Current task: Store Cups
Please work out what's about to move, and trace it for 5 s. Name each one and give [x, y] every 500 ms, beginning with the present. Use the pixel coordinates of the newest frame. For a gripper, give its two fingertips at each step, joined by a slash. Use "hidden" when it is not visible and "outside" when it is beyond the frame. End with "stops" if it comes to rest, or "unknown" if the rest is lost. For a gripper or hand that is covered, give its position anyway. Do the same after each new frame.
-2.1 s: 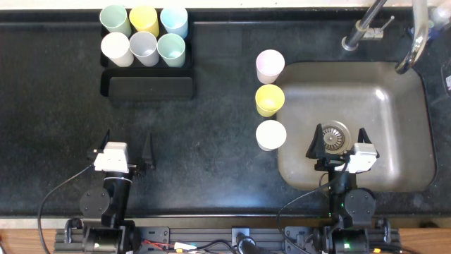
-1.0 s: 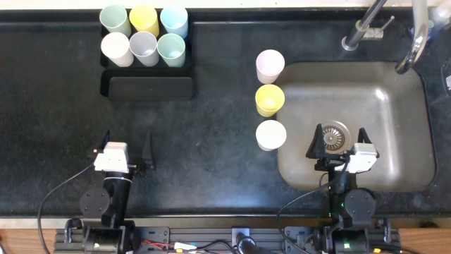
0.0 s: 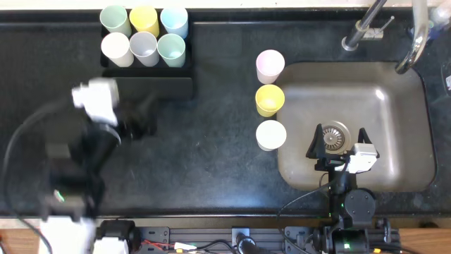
pink cup: [270, 66] [270, 66] [270, 66] [271, 67] [267, 67] [261, 66] [242, 62] [113, 47] [107, 78] [111, 75] [112, 79]
robot's left gripper: [117, 100]/[155, 106] [215, 30]/[253, 29] [238, 58]/[273, 54] [234, 68]/[266, 61] [235, 70]/[267, 63] [251, 66]/[251, 66] [226, 62]/[227, 62] [99, 59]/[99, 58] [86, 88]/[87, 88] [98, 85]/[98, 85] [97, 86]/[97, 86]

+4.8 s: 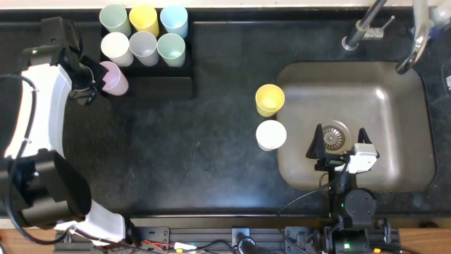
yellow cup: [269, 100] [269, 100] [269, 100] [269, 100] [269, 100] [269, 100] [269, 100] [261, 96] [253, 93] [182, 66] [142, 65]
robot's left gripper: [98, 88]/[98, 88] [97, 86]/[98, 85] [99, 89]/[100, 89] [90, 103]/[109, 75] [140, 73]/[171, 53] [234, 101]/[269, 97] [235, 105]/[269, 99] [232, 106]/[265, 101] [250, 97]/[251, 97] [170, 74]/[170, 73] [118, 73]/[119, 72]

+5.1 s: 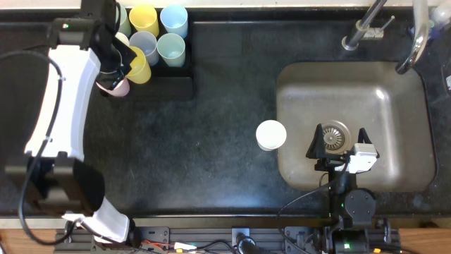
yellow cup: [135, 65] [140, 73] [139, 74] stops
robot's left gripper: [120, 74]/[121, 73] [127, 80]/[127, 79] [127, 81]/[127, 80] [129, 83]/[129, 83] [123, 95]/[142, 68] [112, 90]/[135, 60] [62, 146]/[102, 122] [100, 109]/[145, 117] [116, 129]/[155, 136] [111, 133]/[149, 136] [109, 133]/[147, 136]

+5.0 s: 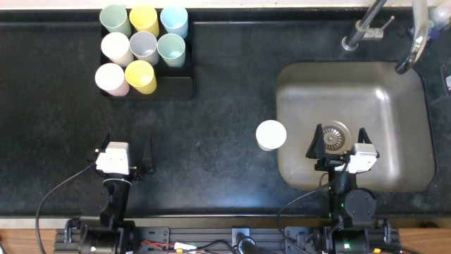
white cup: [271, 135] [271, 135] [271, 135] [271, 135] [271, 135] [271, 135] [271, 135] [267, 122] [224, 87] [172, 65] [174, 71]
robot's right gripper: [322, 126]/[363, 130] [322, 126]/[363, 130] [338, 125]/[385, 130] [294, 130]/[332, 125] [297, 145]/[334, 132] [283, 139]/[314, 123] [282, 135]/[311, 120] [289, 127]/[289, 127] [243, 65]/[243, 65] [192, 64]/[192, 64] [191, 67]/[191, 67]

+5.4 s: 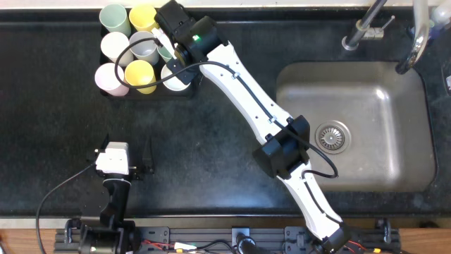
robot's right gripper: [191, 68]/[191, 68] [191, 69]/[191, 69] [194, 76]/[195, 76] [184, 87]/[205, 61] [214, 26]/outside [352, 87]/[409, 86] [339, 128]/[385, 135] [335, 126]/[379, 132] [330, 125]/[371, 132] stops

